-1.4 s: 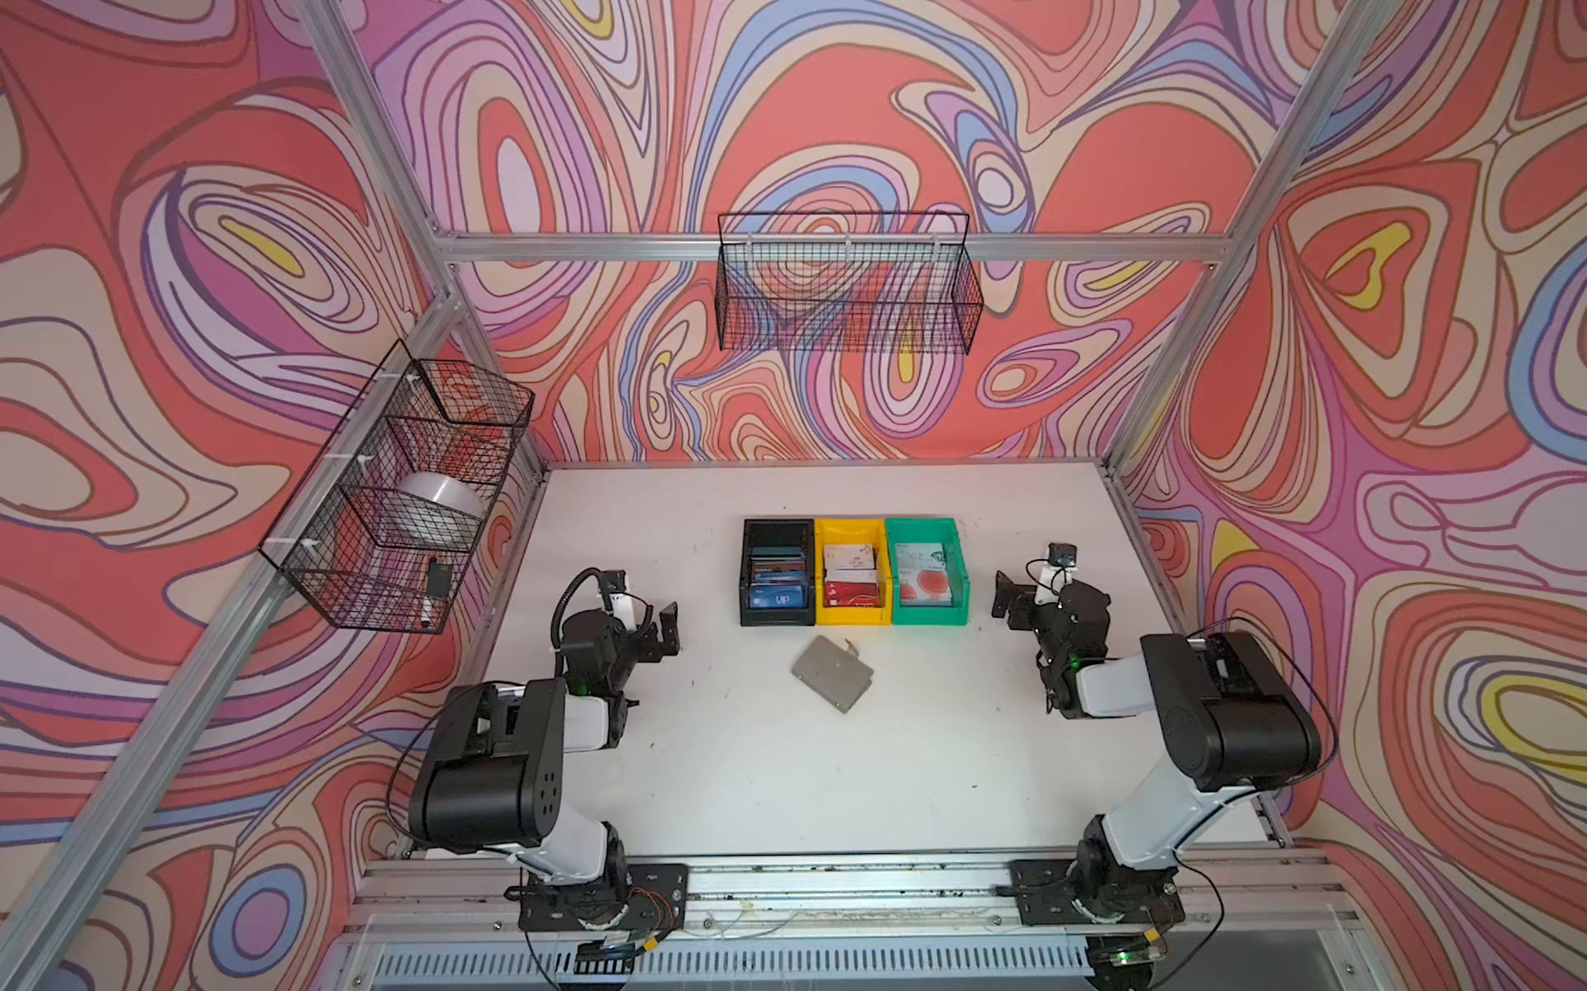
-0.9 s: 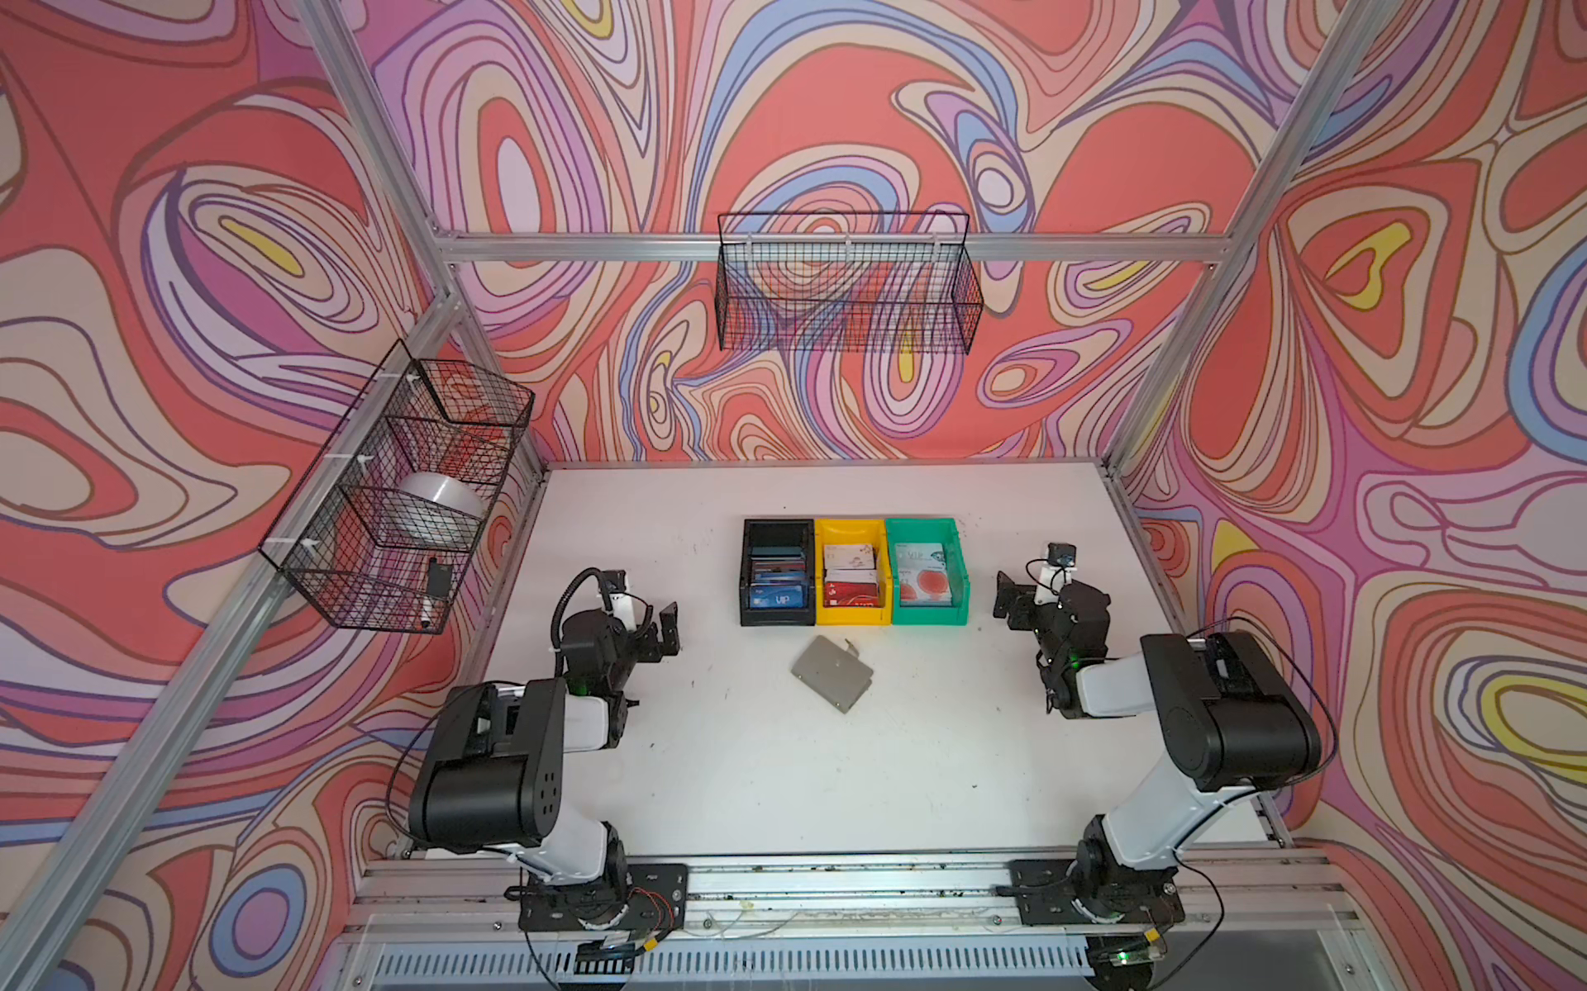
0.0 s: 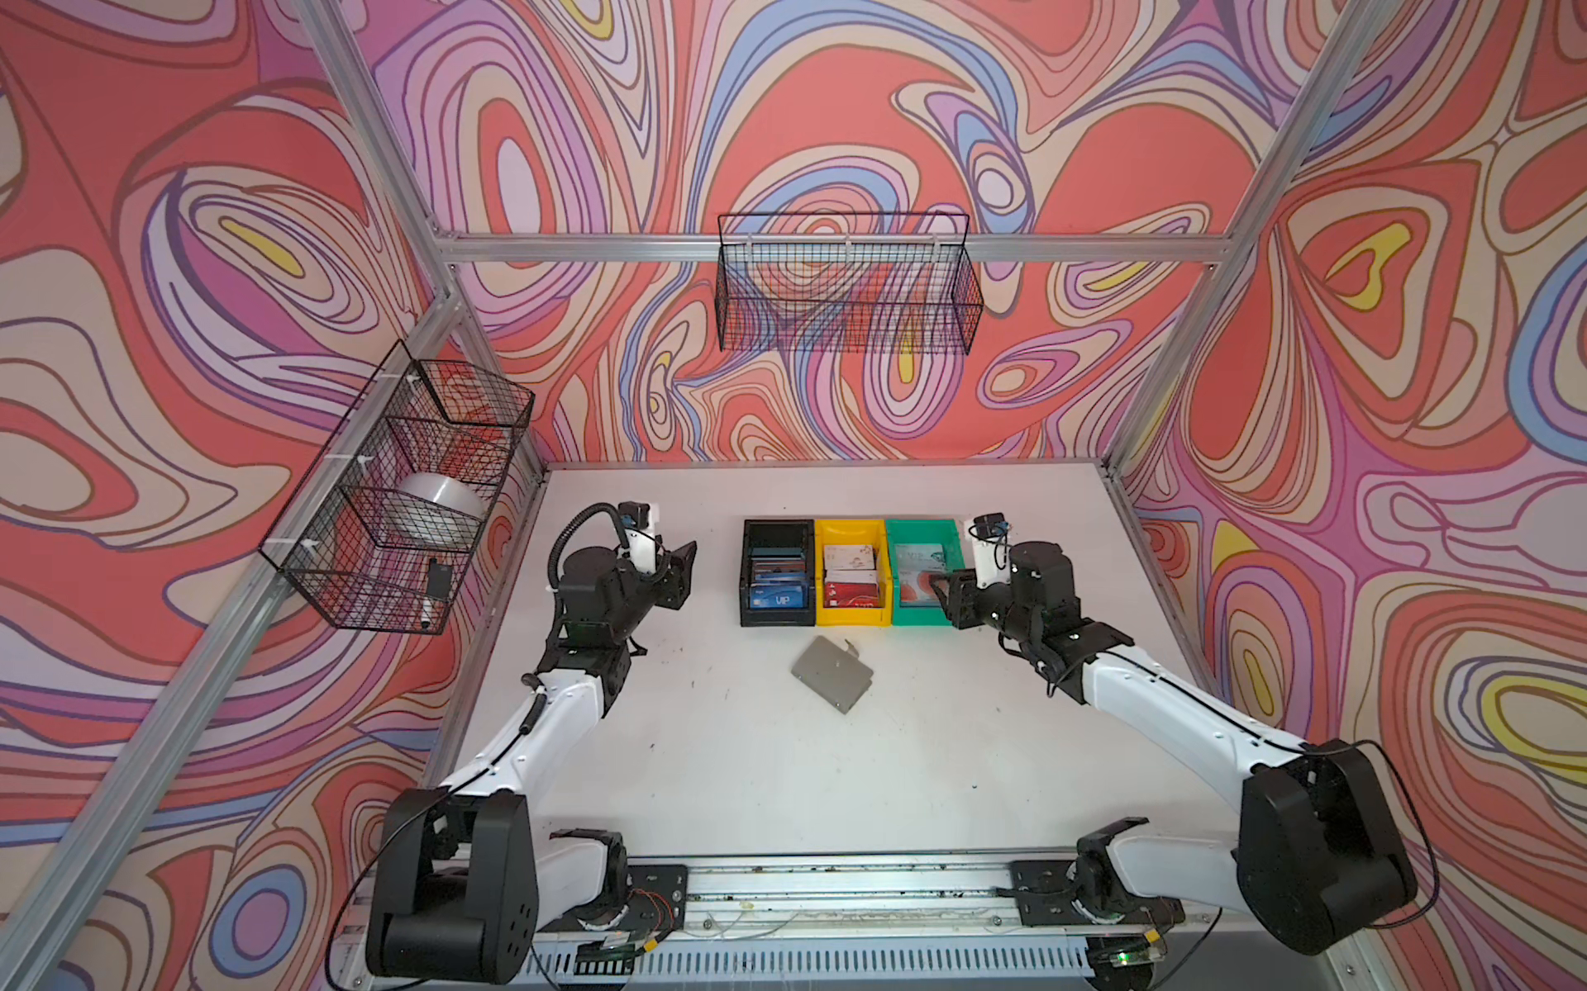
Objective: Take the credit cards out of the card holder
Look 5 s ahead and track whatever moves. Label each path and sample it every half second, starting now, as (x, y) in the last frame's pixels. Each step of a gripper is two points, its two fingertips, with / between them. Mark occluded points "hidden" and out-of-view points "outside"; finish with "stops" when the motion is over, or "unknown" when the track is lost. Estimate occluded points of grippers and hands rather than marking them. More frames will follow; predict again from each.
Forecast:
robot's left gripper: (665, 540)/(695, 546) (785, 645)/(797, 647) (778, 675)/(789, 675) (797, 681)/(809, 682) (798, 682)/(809, 682) (804, 674)/(813, 674) (804, 673)/(813, 673) (802, 673)/(808, 673) (794, 680)/(798, 681) (784, 694)/(787, 694) (749, 695)/(751, 695)
robot's right gripper: (933, 577)/(955, 573) (879, 663)/(894, 660) (865, 658)/(879, 655) (868, 670)/(882, 666) (858, 672)/(872, 667) (853, 671)/(867, 667) (848, 676)/(861, 672) (840, 676)/(853, 671) (794, 660)/(805, 654) stops

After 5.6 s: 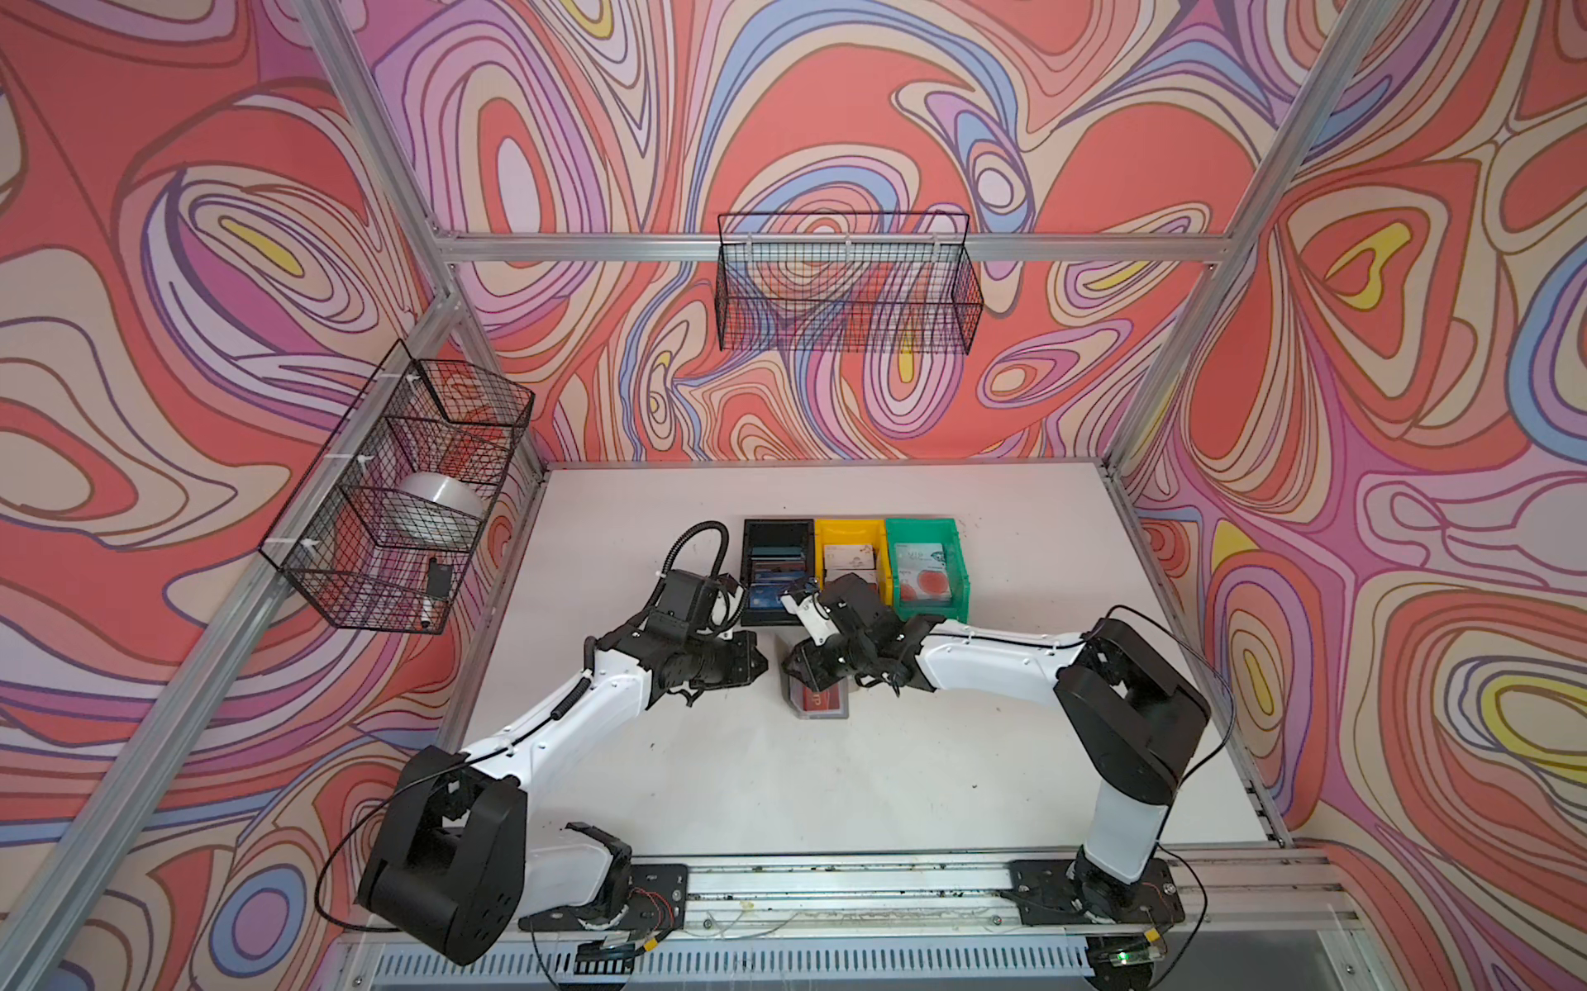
robot's left gripper: (764, 665)/(767, 665) (772, 660)/(775, 659) (788, 635)/(790, 634) (788, 650)/(789, 649) (783, 667)/(784, 667) (781, 687)/(783, 686) (785, 684)/(786, 683) (792, 676)/(793, 676) stops
robot's right gripper: (785, 667)/(796, 661) (792, 666)/(803, 660) (791, 667)/(803, 661) (791, 667)/(803, 661) (815, 682)/(828, 676) stops

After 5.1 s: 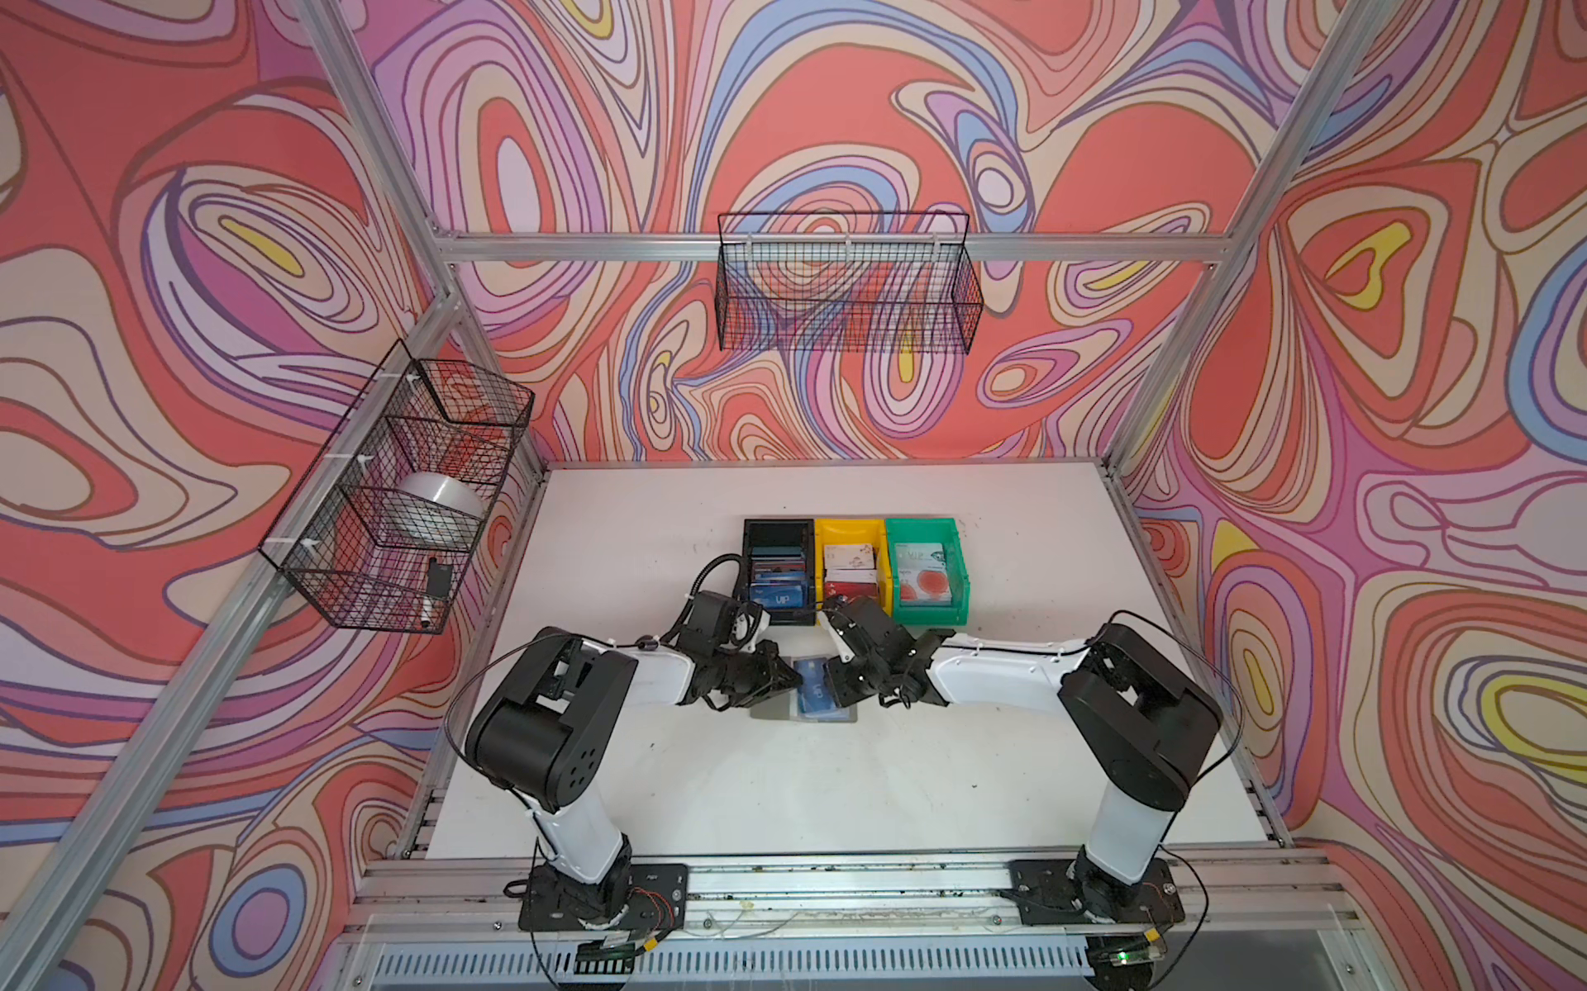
blue credit card: (821, 686) (821, 686) (820, 686) (816, 686) (807, 688) (794, 688) (780, 682) (789, 661) (811, 639) stops
robot's left gripper: (800, 683)/(801, 682) (801, 682)/(801, 682) (801, 682)/(801, 682) (798, 682)/(798, 682) (793, 684)/(793, 684) (780, 684)/(780, 684) (763, 679)/(763, 679) (780, 646)/(780, 646) (797, 630)/(797, 630) stops
robot's right gripper: (826, 682)/(835, 678) (828, 683)/(838, 679) (812, 670)/(821, 666) (820, 684)/(828, 681) (821, 684)/(829, 680) (822, 683)/(830, 680) (825, 687)/(835, 683) (832, 657)/(853, 649) (826, 648)/(844, 642) (820, 637)/(831, 635) (826, 634)/(830, 633)

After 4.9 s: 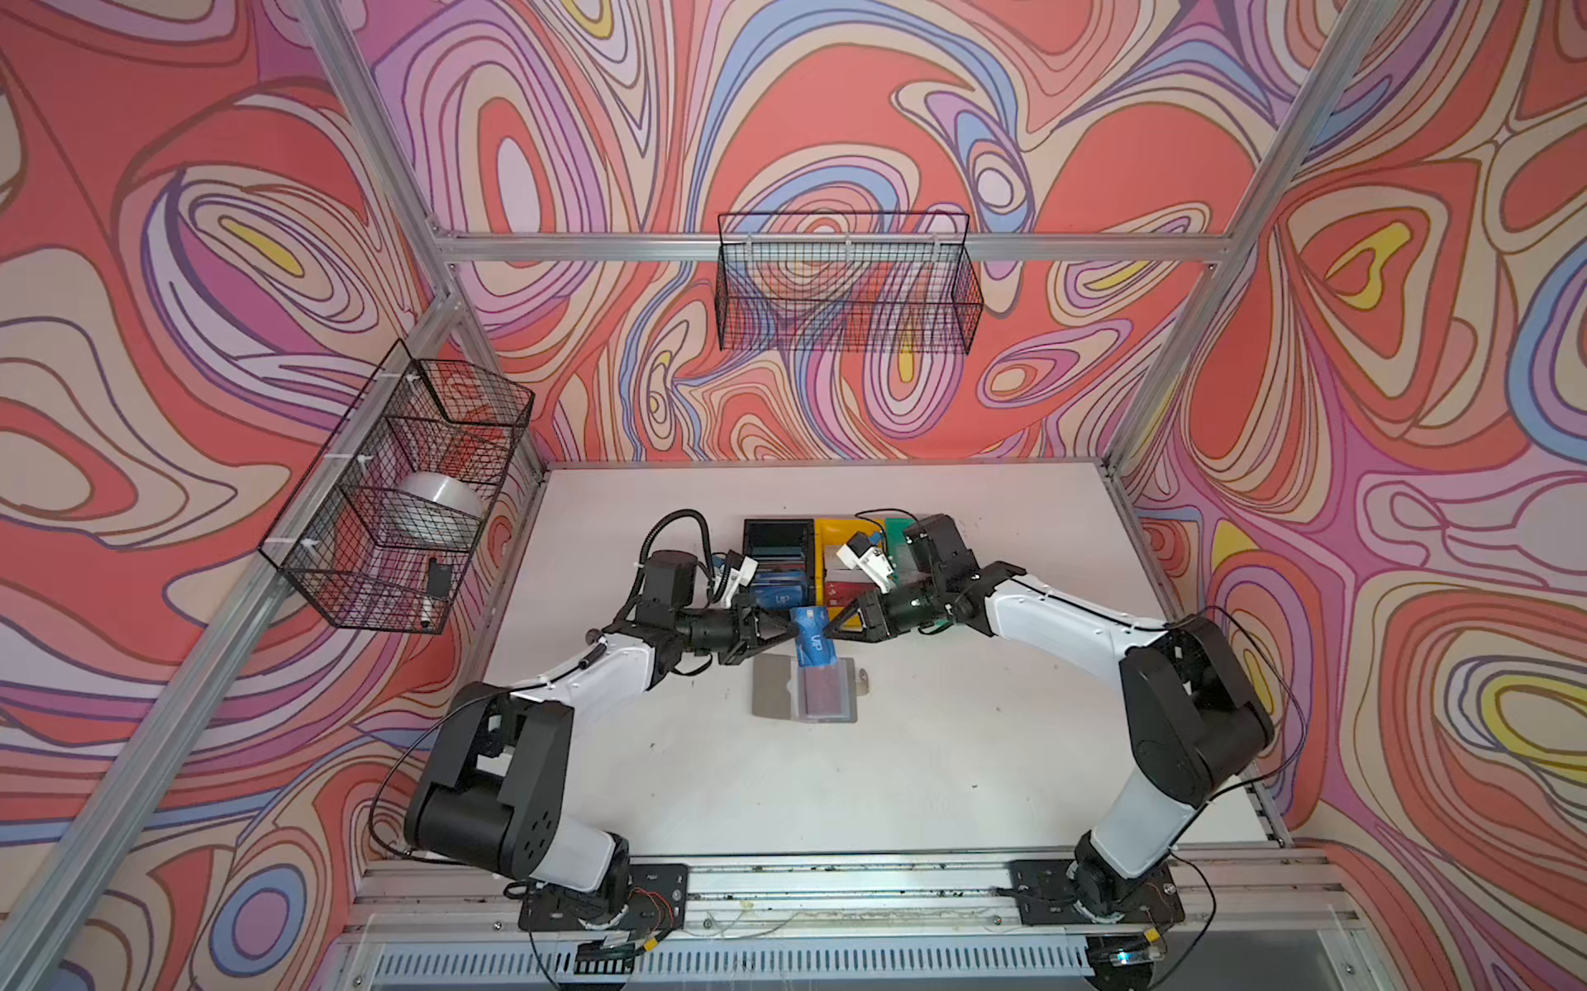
blue credit card: (813, 637) (813, 637) (813, 634) (816, 632) (816, 632) (815, 632) (815, 625) (822, 582) (819, 556) (779, 573) (771, 578)
robot's left gripper: (797, 632)/(797, 632) (798, 633)/(798, 633) (799, 630)/(799, 630) (801, 626)/(801, 626) (801, 627)/(801, 627) (800, 630)/(801, 630) (790, 635)/(794, 629) (780, 631)/(787, 625) (760, 622)/(771, 616) (751, 624)/(762, 618) (750, 633)/(761, 627)
robot's right gripper: (824, 633)/(830, 632) (827, 635)/(830, 634) (823, 634)/(830, 633) (822, 635)/(830, 634) (823, 635)/(830, 633) (827, 635)/(827, 635) (828, 636)/(828, 636) (834, 576)/(834, 576) (839, 551)/(839, 550) (795, 577)/(795, 577) (789, 575)/(789, 575)

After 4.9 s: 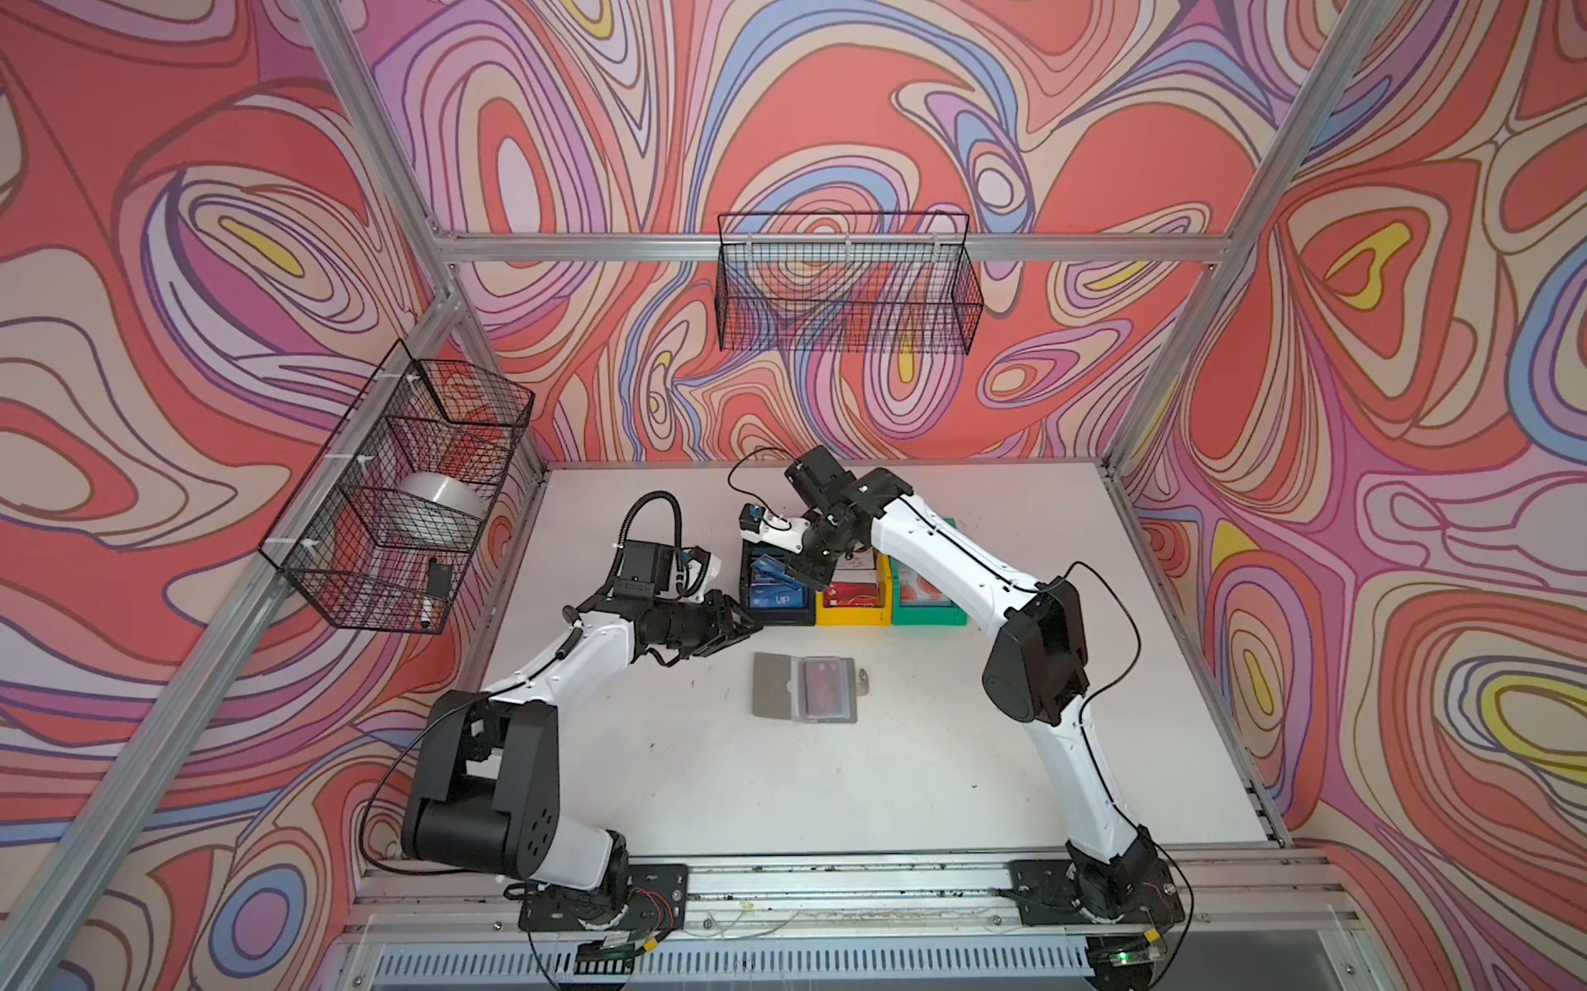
robot's left gripper: (750, 632)/(761, 625) (748, 643)/(759, 636) (747, 643)/(757, 636) (747, 641)/(757, 634) (746, 643)/(756, 636) (759, 655)/(767, 650) (772, 672)/(774, 671) stops
robot's right gripper: (791, 572)/(791, 572) (790, 586)/(790, 586) (788, 595)/(788, 594) (788, 601)/(788, 601) (785, 598)/(788, 583) (793, 570)/(801, 557) (835, 643)/(836, 642) (835, 664)/(836, 663) (842, 676)/(843, 676) (827, 679)/(828, 678) (809, 675)/(810, 674)

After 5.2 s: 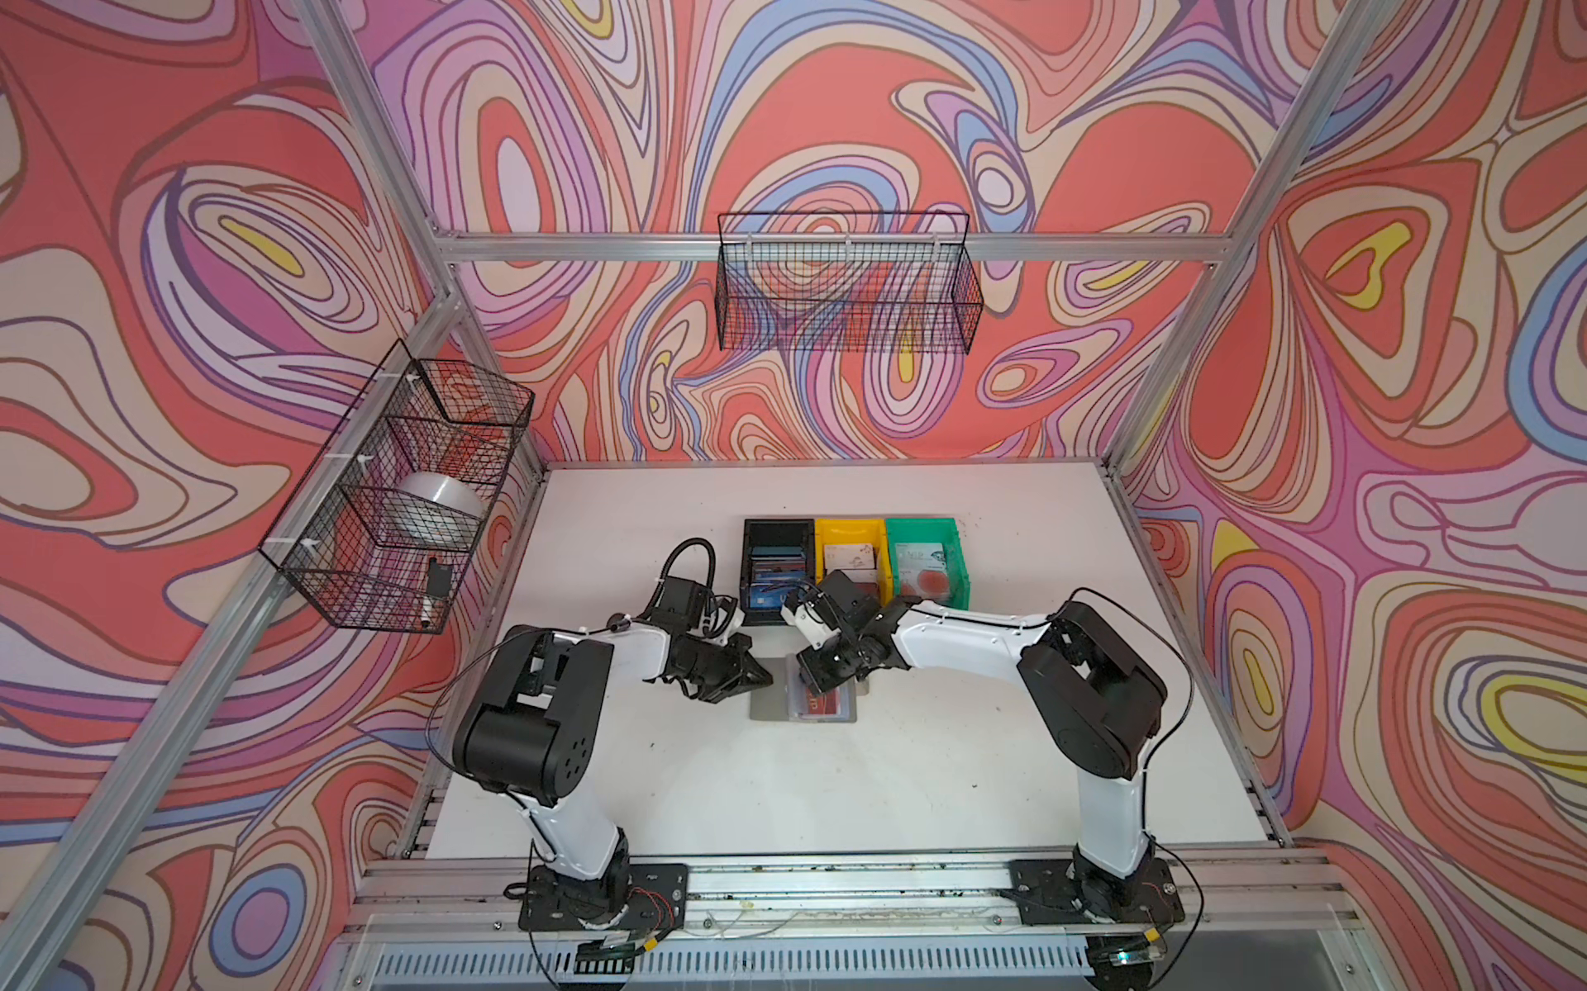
robot's right gripper: (802, 679)/(804, 678) (784, 693)/(786, 693) (781, 694)/(783, 693) (790, 684)/(792, 683) (816, 675)/(818, 674) (822, 685)/(824, 684) (802, 687)/(804, 686) (778, 690)/(779, 689) (803, 668)/(804, 668) (841, 672)/(842, 672) (833, 680)/(834, 680)

